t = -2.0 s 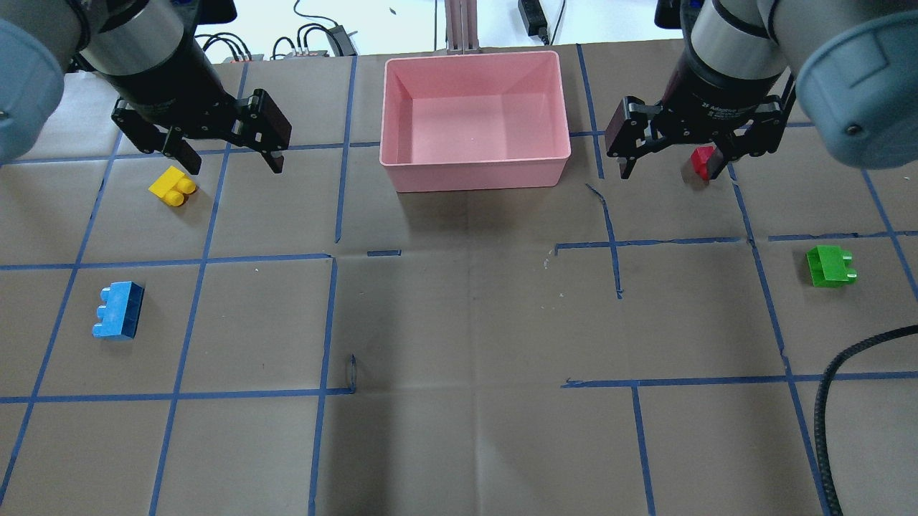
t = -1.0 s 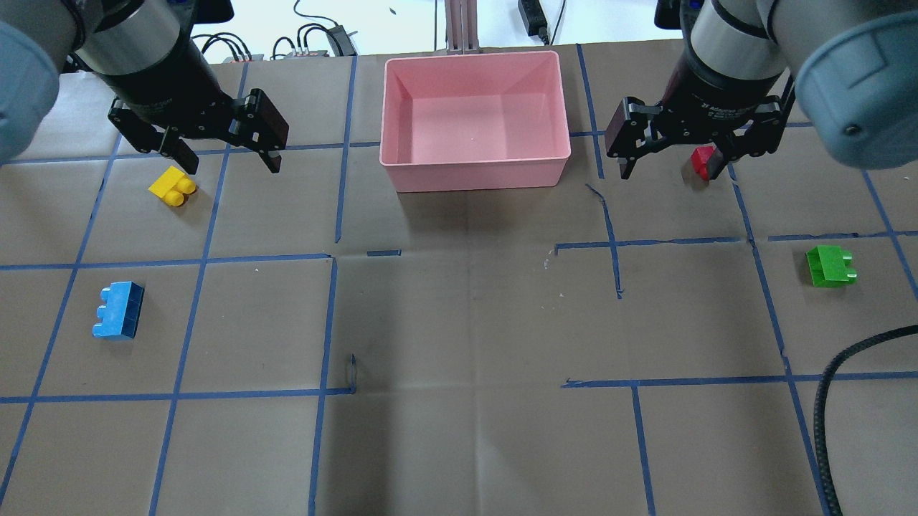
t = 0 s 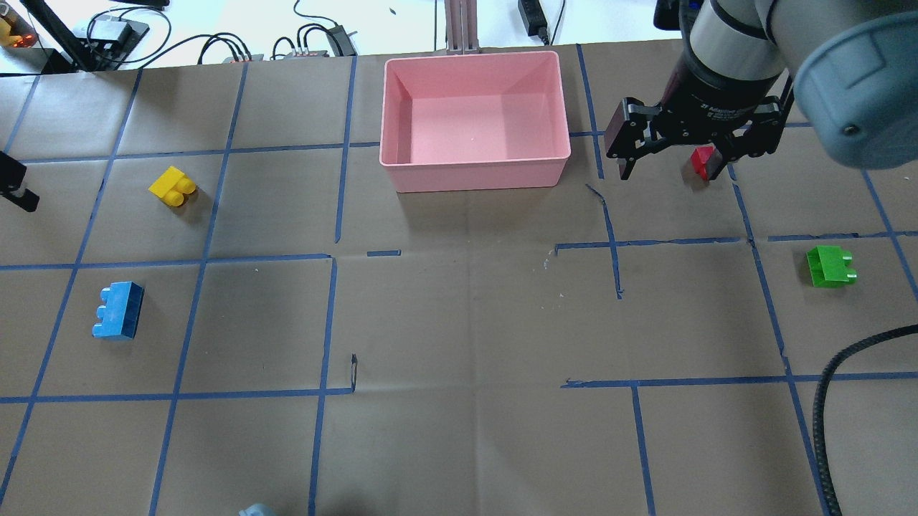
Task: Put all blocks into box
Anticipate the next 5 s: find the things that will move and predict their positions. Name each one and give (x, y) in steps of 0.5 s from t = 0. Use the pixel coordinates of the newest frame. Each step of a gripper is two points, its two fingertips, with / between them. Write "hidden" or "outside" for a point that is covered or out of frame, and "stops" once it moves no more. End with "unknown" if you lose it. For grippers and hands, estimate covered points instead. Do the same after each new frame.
robot's left gripper: outside/(41, 206) outside outside/(49, 248) (53, 276)/(101, 272) (84, 289)/(128, 284) (100, 293)/(143, 288) (96, 295)/(139, 291) (93, 303)/(136, 299) (102, 312)/(143, 308) (112, 313)/(134, 310) (111, 312)/(119, 312)
robot's right gripper: (625, 174)/(704, 175) (626, 174)/(705, 175) (633, 177)/(710, 174) (712, 182)/(784, 175) (776, 185)/(845, 176) (810, 201)/(876, 196) (817, 208)/(878, 206) (837, 228)/(896, 232) (838, 224)/(898, 227) (813, 248)/(868, 252) (810, 254)/(863, 257)

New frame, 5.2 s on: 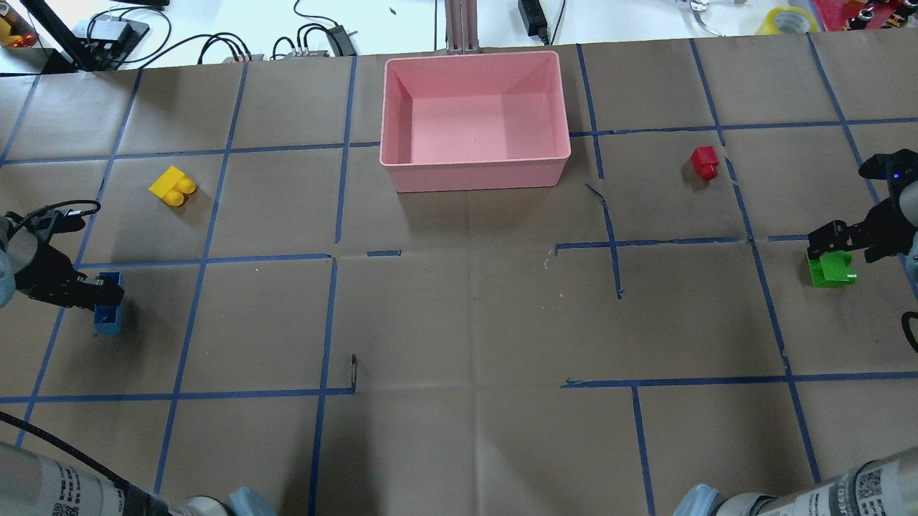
blue block: (109, 304) (85, 239) (84, 165) (221, 127) (360, 91) (420, 88) (425, 123) (417, 138) stops
green block: (831, 265) (831, 265) (831, 265) (837, 264) (843, 263) (860, 255) (868, 194) (792, 124) (673, 77) (544, 73) (516, 71)
robot's left gripper: (110, 311)/(118, 311) (84, 278)/(92, 277) (85, 179)/(94, 179) (202, 110)/(211, 109) (357, 83)/(365, 79) (412, 102)/(420, 99) (399, 110)/(419, 104) (373, 90)/(422, 74) (279, 59)/(332, 42) (155, 65)/(209, 56) (81, 101)/(130, 103)
robot's right gripper: (812, 254)/(866, 258) (815, 262)/(868, 266) (813, 270)/(864, 273) (815, 271)/(859, 274) (821, 270)/(856, 273) (853, 255)/(893, 256) (854, 192)/(897, 188) (776, 120)/(818, 114) (654, 79)/(691, 81) (524, 72)/(558, 78) (486, 61)/(519, 68)

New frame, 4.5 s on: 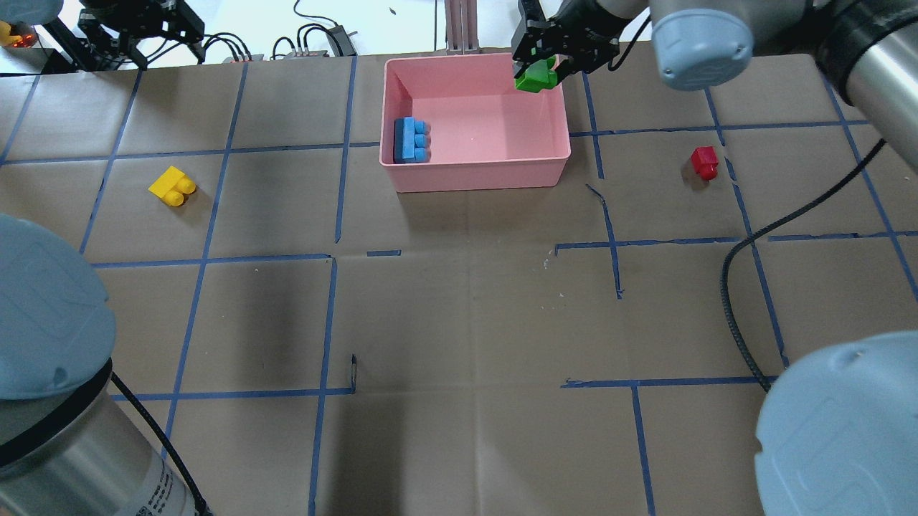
green block: (536, 73) (515, 71) (502, 78) (508, 106) (513, 134) stops
yellow block: (172, 186) (172, 186) (172, 186) (172, 186) (172, 186) (172, 186) (172, 186) (171, 185) (149, 156) (147, 103) (222, 65)
robot's left gripper: (149, 67)/(202, 58) (80, 103)/(128, 106) (81, 126)/(117, 143) (110, 146)/(143, 164) (140, 162)/(172, 181) (158, 183)/(189, 201) (160, 186)/(188, 203) (163, 186)/(183, 198) (145, 165)/(167, 178) (118, 103)/(143, 116) (208, 70)/(239, 74)
robot's right gripper: (519, 72)/(553, 79) (486, 61)/(518, 68) (484, 73)/(518, 79) (486, 64)/(535, 72) (577, 49)/(633, 52) (692, 83)/(752, 77) (720, 130)/(775, 126) (702, 157)/(751, 154) (689, 164)/(736, 161) (685, 171)/(728, 169) (686, 165)/(727, 163)

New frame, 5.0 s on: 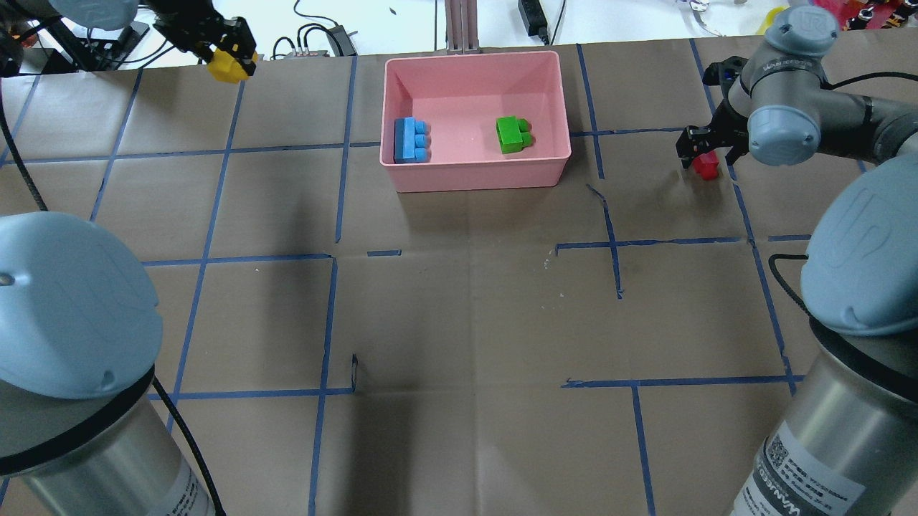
yellow block: (229, 63) (339, 66) (406, 98) (457, 119) (476, 122) stops
red block: (704, 163) (704, 163) (707, 159) (726, 130) (715, 101) (623, 90) (526, 79) (468, 76) (439, 138) (453, 154) (459, 159)
robot's left gripper: (219, 69)/(249, 72) (360, 78)/(391, 69) (410, 108)/(439, 98) (388, 94)/(437, 82) (329, 70)/(387, 60) (241, 97)/(305, 98) (210, 148)/(277, 151) (202, 155)/(272, 158) (196, 153)/(267, 155) (204, 156)/(275, 159) (212, 154)/(283, 159)
robot's right gripper: (686, 165)/(726, 163) (684, 165)/(716, 163) (693, 163)/(710, 162) (711, 133)/(731, 131) (709, 101)/(730, 97) (611, 90)/(634, 90) (496, 72)/(516, 74) (457, 75)/(478, 77) (444, 74)/(492, 77) (452, 83)/(502, 87) (516, 79)/(577, 76)

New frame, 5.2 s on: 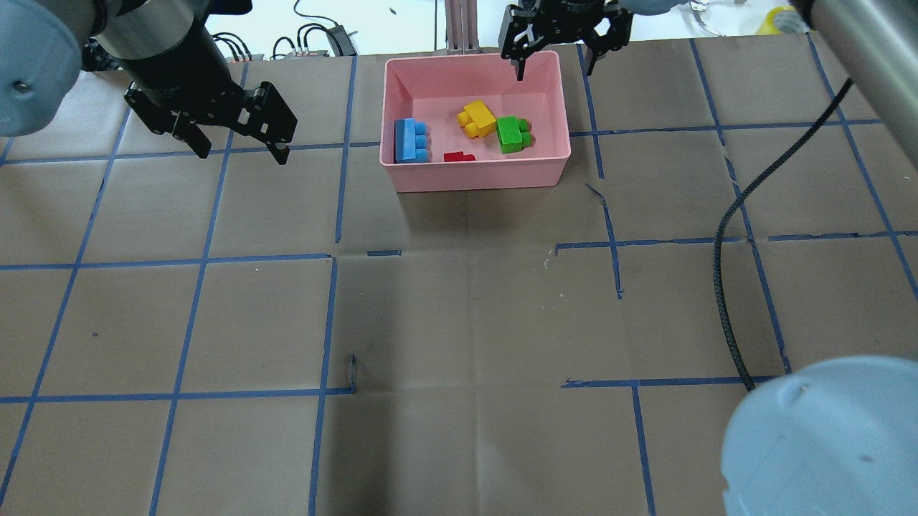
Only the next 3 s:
robot's right gripper: (566, 68)/(636, 58) (627, 117)/(708, 103) (613, 200)/(687, 191) (616, 199)/(693, 190) (622, 182)/(702, 174) (623, 174)/(704, 165) (624, 172)/(705, 163)

